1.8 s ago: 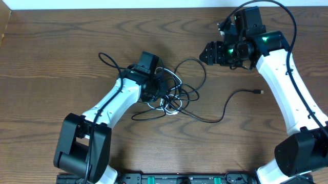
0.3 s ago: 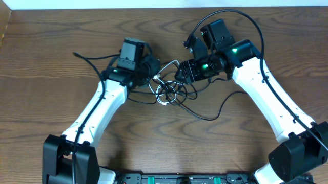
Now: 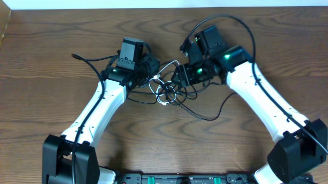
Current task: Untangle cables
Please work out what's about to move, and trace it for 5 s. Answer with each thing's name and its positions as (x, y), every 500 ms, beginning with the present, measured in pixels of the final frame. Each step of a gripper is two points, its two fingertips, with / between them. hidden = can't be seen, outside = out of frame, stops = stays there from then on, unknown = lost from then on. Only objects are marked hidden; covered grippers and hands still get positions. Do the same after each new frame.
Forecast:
white cable: (165, 87) (165, 87) (165, 87) (165, 86) (164, 80) (172, 82) (182, 89) (182, 96) stops
long black cable: (187, 96) (187, 96) (187, 95) (186, 93) (184, 88) (189, 86) (197, 85) (200, 87) stops
short black cable: (174, 87) (174, 87) (174, 87) (174, 86) (173, 80) (179, 80) (187, 84) (187, 87) stops
robot's left gripper: (158, 62)/(159, 61) (143, 63)/(143, 63) (142, 66)/(143, 66) (142, 66)/(143, 66) (142, 66)/(143, 66) (145, 65)/(146, 64) (172, 62)/(172, 61) (191, 68)/(192, 68) (188, 69)/(195, 70) (189, 73)/(196, 76) (183, 68)/(190, 68)
robot's right gripper: (172, 80)/(185, 77) (158, 98)/(169, 95) (158, 102)/(168, 101) (160, 93)/(167, 92) (159, 82)/(164, 82) (162, 80)/(162, 80) (193, 80)/(193, 80) (192, 81)/(192, 81) (192, 81)/(192, 81) (191, 81)/(191, 81) (198, 81)/(198, 81)

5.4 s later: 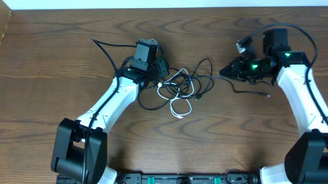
white cable: (178, 94) (178, 94) (177, 94) (176, 93) (176, 93) (181, 94) (185, 86) (182, 88) stops
long black cable: (199, 85) (199, 85) (198, 85) (197, 84) (197, 82) (198, 83) (193, 78) stops
short black cable: (182, 87) (182, 87) (182, 87) (182, 85) (183, 84) (187, 85) (187, 79) stops
robot's left gripper: (164, 62)/(171, 60) (163, 63)/(172, 61) (156, 63)/(165, 60) (156, 63)/(165, 61) (175, 62)/(182, 63) (183, 66)/(191, 67) (176, 60)/(184, 59) (163, 58)/(172, 56) (161, 63)/(170, 61) (154, 65)/(162, 62) (153, 65)/(162, 62)
robot's right gripper: (221, 72)/(221, 72) (194, 77)/(202, 78) (180, 81)/(186, 81) (175, 78)/(175, 78) (185, 70)/(185, 70) (184, 70)/(184, 70) (196, 62)/(196, 62) (237, 51)/(237, 50) (201, 64)/(209, 63) (182, 68)/(190, 67) (173, 70)/(177, 68)

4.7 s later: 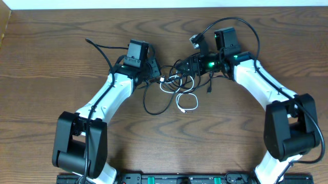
white cable: (181, 88) (181, 88) (182, 87) (189, 87) (192, 90) (194, 88) (193, 86) (198, 85) (199, 81) (191, 81) (180, 83)
long black cable: (193, 78) (193, 78) (189, 74) (185, 76) (188, 77) (187, 76) (186, 75) (190, 73) (190, 71) (184, 73) (178, 75)
short black cable: (184, 79) (184, 79) (184, 76) (183, 77) (187, 78) (187, 76) (187, 75) (190, 73) (191, 70) (185, 71) (177, 74)
robot's left gripper: (153, 65)/(162, 62) (153, 65)/(162, 63) (161, 62)/(170, 61) (179, 56)/(185, 56) (182, 59)/(187, 60) (182, 59)/(188, 60) (181, 52)/(188, 52) (185, 53)/(192, 52) (181, 51)/(189, 50) (153, 55)/(161, 52) (148, 57)/(156, 53)
robot's right gripper: (176, 67)/(183, 65) (171, 71)/(171, 70) (176, 59)/(176, 59) (179, 57)/(179, 57) (183, 55)/(183, 55) (183, 53)/(183, 53) (183, 53)/(183, 53) (183, 52)/(183, 52) (183, 50)/(183, 50) (195, 41)/(195, 41) (209, 35)/(209, 35)

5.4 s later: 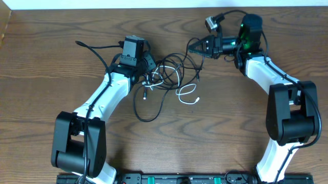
white cable: (172, 84) (171, 84) (199, 86) (209, 88) (213, 89) (204, 91) (197, 94) stops
long black cable: (173, 77) (173, 80) (205, 80) (213, 77) (219, 71) (215, 71) (202, 79) (201, 78) (207, 75) stops
short black cable: (171, 76) (171, 76) (200, 78) (216, 78) (224, 85) (220, 94) (214, 93) stops
robot's left gripper: (148, 57)/(156, 53) (148, 58)/(156, 54) (146, 57)/(154, 53) (149, 51)/(158, 49) (135, 46)/(144, 44) (135, 46)/(144, 44) (135, 48)/(144, 46) (146, 53)/(155, 53) (185, 61)/(196, 66) (202, 73)/(215, 82) (203, 73)/(207, 75)
robot's right gripper: (189, 49)/(189, 49) (199, 67)/(199, 67) (237, 62)/(237, 62) (237, 57)/(237, 57) (251, 6)/(251, 6) (246, 6)/(246, 6) (204, 38)/(204, 38) (220, 25)/(220, 25) (233, 27)/(233, 27) (232, 28)/(232, 28) (232, 30)/(232, 30)

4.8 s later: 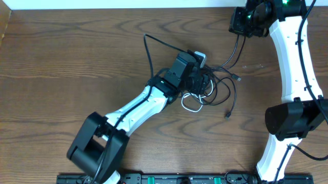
white cable: (197, 93) (196, 94) (190, 92) (190, 92) (190, 92) (190, 92) (190, 92) (183, 93) (172, 91) (173, 85) (173, 85)
long black cable: (207, 75) (208, 73) (202, 80) (202, 80) (202, 80) (202, 80) (203, 79) (202, 75) (198, 73) (196, 76) (195, 76)
short black cable: (214, 91) (214, 92) (209, 93) (209, 93) (209, 93) (209, 93) (209, 93) (200, 96) (186, 99) (183, 95) (183, 95)
robot's left gripper: (200, 70)/(213, 77) (196, 56)/(199, 58) (162, 34)/(167, 36) (175, 72)/(185, 76) (184, 80)/(195, 84) (191, 79)/(202, 85) (199, 80)/(200, 81) (184, 62)/(185, 62) (173, 44)/(174, 44) (164, 46)/(165, 47) (174, 67)/(182, 69)
robot's right gripper: (232, 29)/(232, 29) (237, 34)/(237, 34) (248, 48)/(248, 48) (246, 48)/(246, 48) (246, 48)/(246, 48) (246, 48)/(246, 48) (246, 48)/(246, 48) (245, 48)/(245, 48) (241, 54)/(241, 54) (243, 57)/(243, 57) (243, 57)/(243, 57)

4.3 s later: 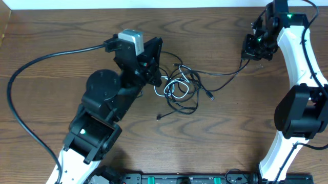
white cable: (173, 85) (173, 85) (173, 85) (173, 85) (171, 86) (166, 85) (161, 80) stops
long black cable: (196, 76) (195, 76) (195, 76) (195, 76) (194, 72) (189, 68) (188, 71) stops
short black cable: (183, 95) (183, 95) (183, 95) (183, 96) (180, 96) (175, 94) (171, 90) stops
robot's left gripper: (162, 37)/(163, 37) (171, 61)/(177, 62) (175, 68)/(186, 72) (180, 71)/(189, 76) (178, 69)/(178, 69) (163, 46)/(164, 46) (135, 33)/(137, 33) (153, 56)/(171, 61) (162, 55)/(179, 62) (154, 58)/(169, 65) (161, 52)/(173, 60)

